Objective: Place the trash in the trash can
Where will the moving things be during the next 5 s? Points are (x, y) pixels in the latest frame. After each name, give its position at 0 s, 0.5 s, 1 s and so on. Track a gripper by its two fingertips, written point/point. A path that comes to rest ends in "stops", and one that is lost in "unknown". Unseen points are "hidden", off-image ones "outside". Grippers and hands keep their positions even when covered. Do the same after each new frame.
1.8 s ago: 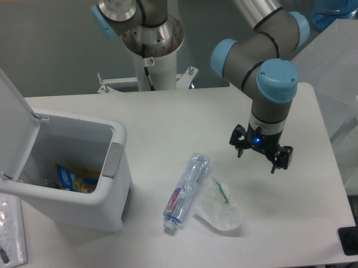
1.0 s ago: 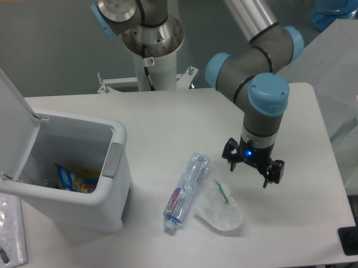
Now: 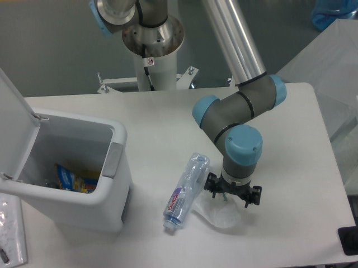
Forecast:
crumpled clear plastic bag: (218, 208) (221, 213) (210, 217) (199, 220) (148, 188) (84, 155) (74, 159) (80, 172) (86, 183) stops
gripper: (245, 205)/(215, 196) (235, 208)/(228, 206) (234, 212)/(234, 212) (214, 218)/(214, 218) (159, 186)/(159, 186) (89, 154)/(89, 153) (84, 152)/(48, 123) (96, 159)/(59, 130) (181, 199)/(143, 178) (213, 224)/(178, 210) (202, 235)/(169, 224)

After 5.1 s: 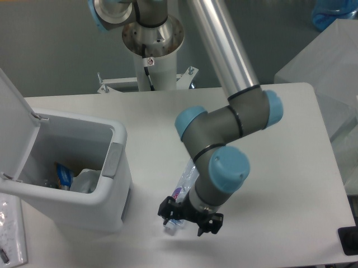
clear plastic water bottle: (186, 192) (186, 192) (186, 192) (189, 192) (187, 193) (186, 197) (185, 200) (152, 178) (102, 156) (61, 142) (57, 152)
gripper: (198, 233)/(167, 223) (189, 230)/(160, 219) (191, 230)/(164, 220) (182, 229)/(172, 225) (180, 230)/(174, 227) (189, 230)/(183, 228) (180, 232)/(172, 228) (144, 199)/(136, 194) (69, 153)/(62, 145) (13, 132)/(7, 124) (10, 154)/(4, 145)

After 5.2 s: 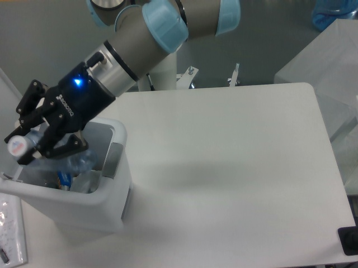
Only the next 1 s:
crumpled clear plastic bag: (86, 183) (82, 181) (85, 171)
clear plastic water bottle: (55, 156) (82, 167) (68, 174)
gripper: (19, 159)/(13, 149) (56, 175)/(29, 137) (171, 180)/(134, 151)

